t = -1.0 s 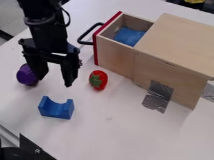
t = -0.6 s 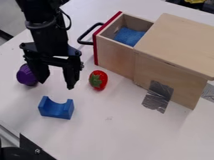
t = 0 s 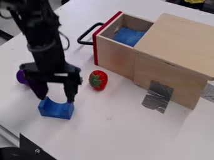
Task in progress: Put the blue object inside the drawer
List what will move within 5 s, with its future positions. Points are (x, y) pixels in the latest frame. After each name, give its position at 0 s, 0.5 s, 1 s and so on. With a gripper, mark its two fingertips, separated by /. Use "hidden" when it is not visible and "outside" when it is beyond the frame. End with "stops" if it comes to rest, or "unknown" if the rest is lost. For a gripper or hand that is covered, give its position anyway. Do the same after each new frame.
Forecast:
blue arch block: (56, 108) (56, 108) (56, 108) (56, 108) (56, 108) (56, 108) (56, 108) (56, 108) (49, 114) (48, 111) (54, 93)
black robot gripper: (42, 98)/(71, 102) (38, 125)/(65, 134) (29, 131)/(58, 139) (17, 121)/(47, 116) (21, 114)/(50, 101) (34, 112)/(59, 97) (37, 115)/(62, 97) (34, 118)/(57, 102) (34, 121)/(54, 107) (36, 116)/(54, 105) (41, 96)/(61, 88)

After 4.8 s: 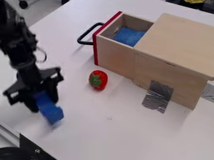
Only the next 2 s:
blue arch block: (48, 107) (61, 71) (89, 36) (112, 26) (123, 32)
black robot gripper: (36, 111)/(55, 102) (49, 74)/(70, 66) (76, 39)/(98, 33) (100, 29)/(120, 24) (112, 34)/(131, 29)

